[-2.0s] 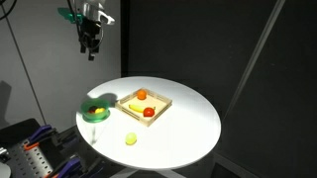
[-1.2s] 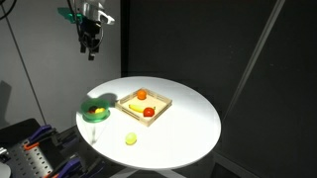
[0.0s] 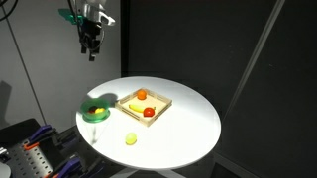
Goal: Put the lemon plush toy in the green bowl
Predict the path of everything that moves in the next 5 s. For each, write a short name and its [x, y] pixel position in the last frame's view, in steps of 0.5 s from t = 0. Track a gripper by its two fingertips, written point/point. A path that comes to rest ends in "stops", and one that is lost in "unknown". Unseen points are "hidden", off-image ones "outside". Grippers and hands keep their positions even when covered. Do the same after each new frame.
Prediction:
gripper: [91, 61]/[84, 54] [101, 63]/[93, 56] [116, 66]/[106, 60] [129, 75]/[118, 69] [137, 85]/[127, 79] [139, 91]/[128, 85] [140, 96]/[129, 88] [139, 96]/[128, 89] [139, 96]/[128, 89] [138, 97]/[128, 89] [136, 101]/[125, 93]

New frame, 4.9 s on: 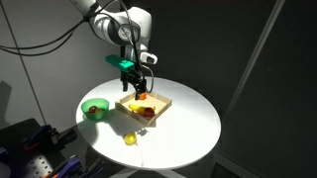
gripper: [136, 100]/[125, 92] [135, 107]/[124, 98] [132, 114]/[121, 105] [131, 121]/[121, 112] [133, 127]/[123, 117] [134, 134]/[124, 124] [137, 137]/[127, 127] [138, 141]/[128, 131] [138, 143]/[128, 134] [137, 144]/[129, 136] [138, 142]/[131, 136]

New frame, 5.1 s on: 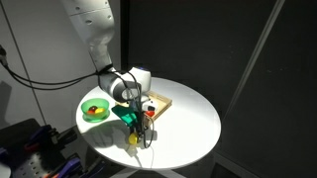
yellow lemon plush toy: [134, 138] [136, 130] [134, 117] [127, 106] [120, 101] [112, 99] [105, 97] [103, 97] [103, 97] [101, 97] [97, 95]
gripper: [138, 142]/[132, 136] [141, 134]/[134, 128] [138, 121]/[131, 115] [132, 109]/[125, 105] [125, 103]/[117, 99] [117, 100]/[109, 97] [110, 99]/[102, 97] [108, 99]/[100, 96] [108, 99]/[100, 96] [107, 99]/[98, 96] [103, 97]/[94, 95]

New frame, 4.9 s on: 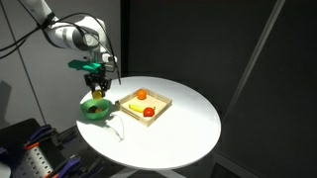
yellow lemon plush toy: [98, 95] [95, 97] [94, 102] [93, 107] [93, 110] stops
gripper: [103, 97]/[94, 95] [100, 99]/[92, 97] [98, 101]/[89, 99] [97, 102]/[88, 100] [99, 102]/[85, 98] [98, 102]/[84, 98] [96, 99]/[84, 95] [97, 99]/[86, 94] [99, 95]/[90, 88] [98, 87]/[89, 81] [97, 86]/[87, 80]

